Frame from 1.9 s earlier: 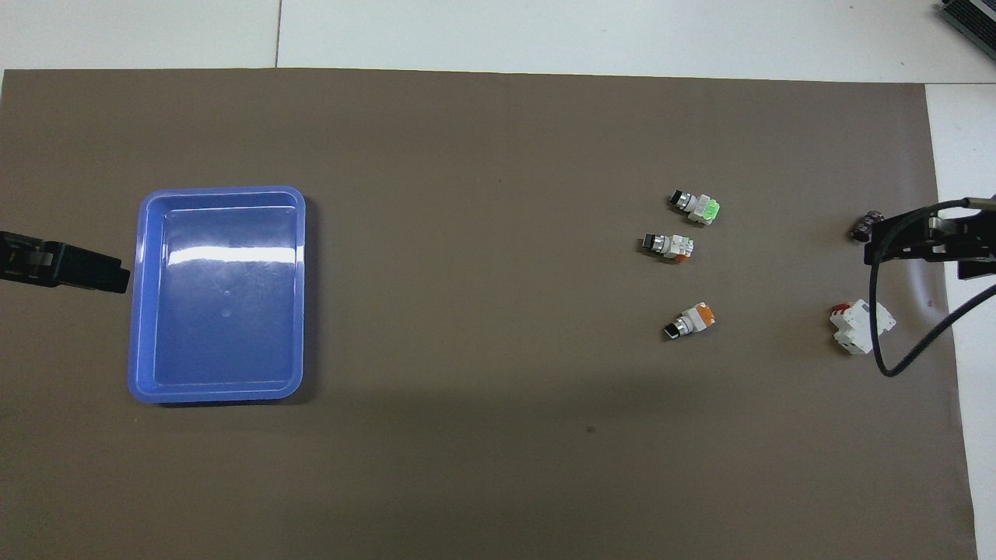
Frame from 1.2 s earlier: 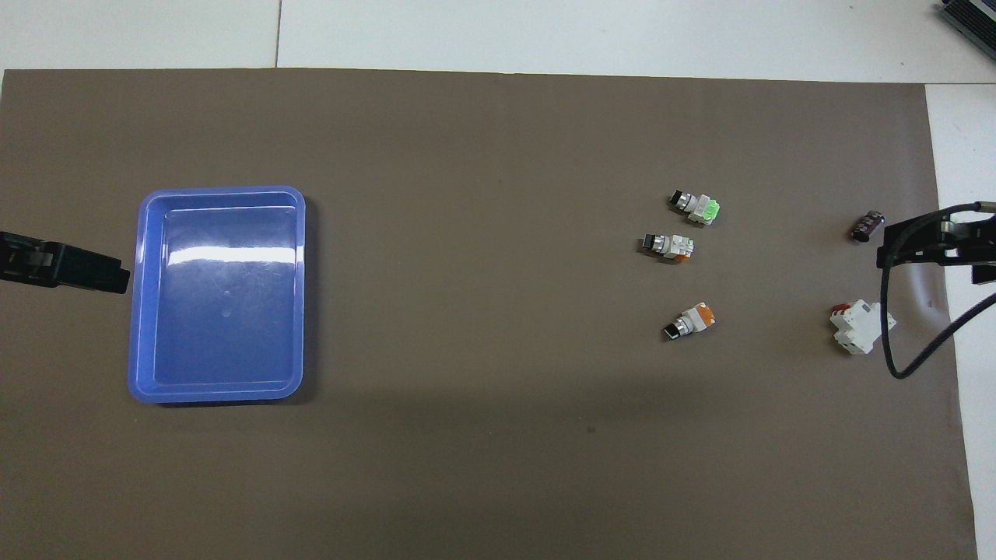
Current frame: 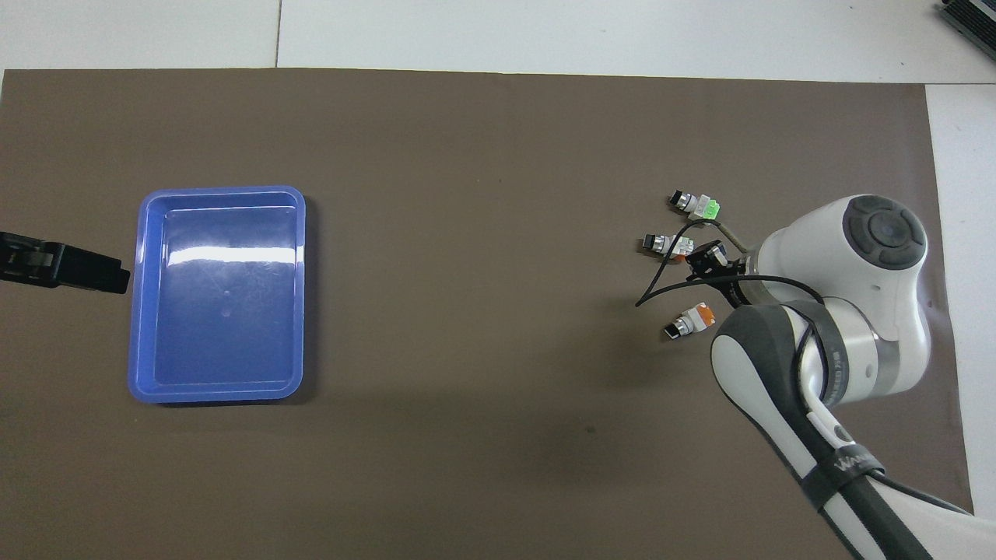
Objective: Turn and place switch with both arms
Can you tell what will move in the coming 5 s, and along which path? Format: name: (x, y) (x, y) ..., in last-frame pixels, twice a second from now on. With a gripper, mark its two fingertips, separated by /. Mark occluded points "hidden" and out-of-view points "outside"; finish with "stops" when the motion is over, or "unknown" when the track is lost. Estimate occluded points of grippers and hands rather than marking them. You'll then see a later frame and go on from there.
orange-backed rotary switch: (689, 322) (689, 322) (699, 333) (701, 334) (656, 300) (553, 265) (443, 246) (392, 273) (379, 286) stops
robot's left gripper: (117, 280)/(24, 267) (117, 280)/(24, 267) (117, 280)/(24, 267) (117, 280)/(24, 267) (117, 280)/(24, 267) (117, 280)/(24, 267) (117, 280)/(24, 267) (125, 290)/(32, 276) (177, 290)/(96, 286) (256, 265)/(196, 307) (295, 239)/(267, 298)
robot's right gripper: (729, 325)/(691, 278) (717, 352)/(682, 307) (711, 348)/(687, 317) (705, 341)/(691, 322) (664, 314)/(653, 289) (543, 284)/(541, 250) (434, 267)/(439, 231) (385, 297)/(385, 260) (378, 305)/(377, 268) stops

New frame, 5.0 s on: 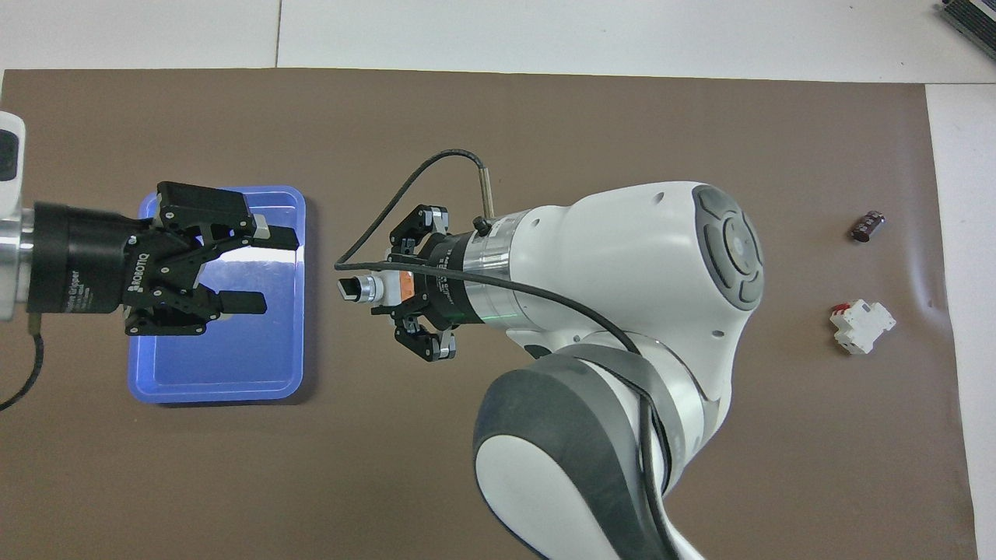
robot's left gripper: (293, 239)/(264, 299) (334, 263)/(314, 311) (357, 266)/(344, 301) (358, 274)/(351, 293) (355, 278)/(352, 286) (356, 280)/(352, 284) (357, 282)/(353, 282) (357, 290)/(353, 286) (357, 293)/(353, 288) (357, 297)/(353, 292) (362, 307)/(359, 302)
robot's right gripper: (378, 307)/(376, 270) (379, 308)/(377, 271) (379, 309)/(377, 272) (382, 304)/(381, 267) (382, 304)/(381, 267) (383, 304)/(381, 267) (383, 304)/(381, 267) (383, 309)/(381, 273) (383, 311)/(381, 274) (384, 315)/(381, 278) (389, 325)/(385, 265)

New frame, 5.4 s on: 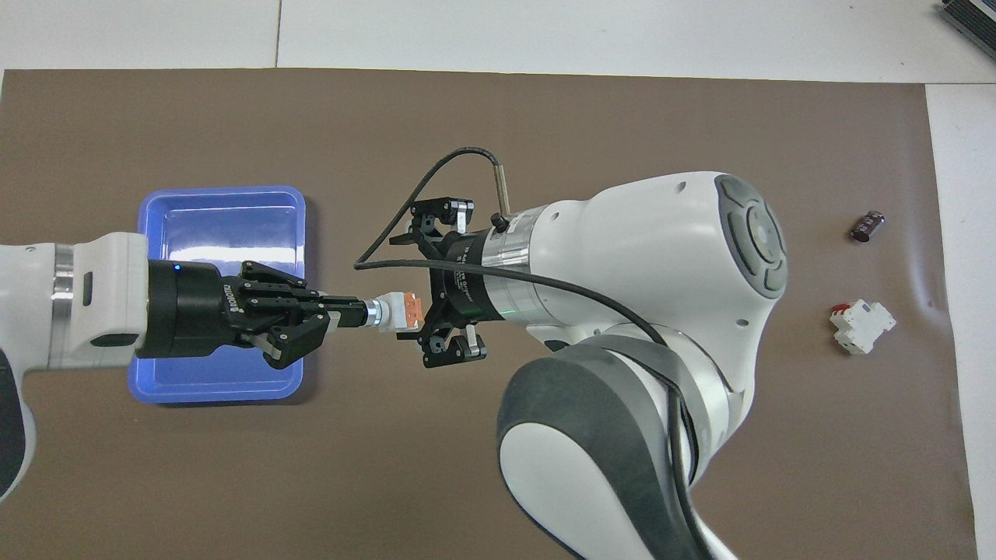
orange-backed rotary switch: (386, 313) (318, 316) (262, 322) (242, 321) (236, 308) (237, 310) (239, 323) (239, 331) stops
robot's left gripper: (357, 312)/(354, 307) (293, 308)/(288, 303) (234, 322)/(229, 317) (225, 316)/(220, 312) (223, 294)/(219, 290) (228, 289)/(224, 285) (233, 312)/(230, 308) (233, 318)/(222, 305) (235, 294)/(213, 273) (212, 258)/(161, 221) (204, 253)/(130, 240)
robot's right gripper: (403, 332)/(396, 245) (487, 343)/(461, 258) (626, 314)/(567, 255) (786, 279)/(711, 247) (913, 278)/(833, 249) (961, 250)/(873, 230) (989, 255)/(898, 240) (985, 264)/(895, 247) stops

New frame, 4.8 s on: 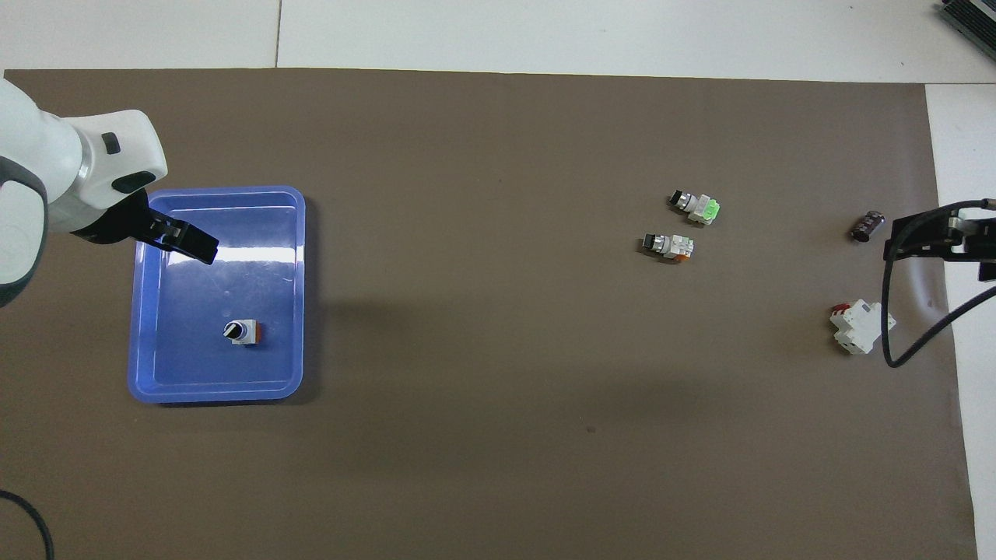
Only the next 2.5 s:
robot's left gripper: (207, 254)/(141, 234) (195, 245)/(114, 232) (156, 246)/(69, 236) (138, 242)/(48, 234) (118, 239)/(28, 234) (118, 243)/(28, 237)

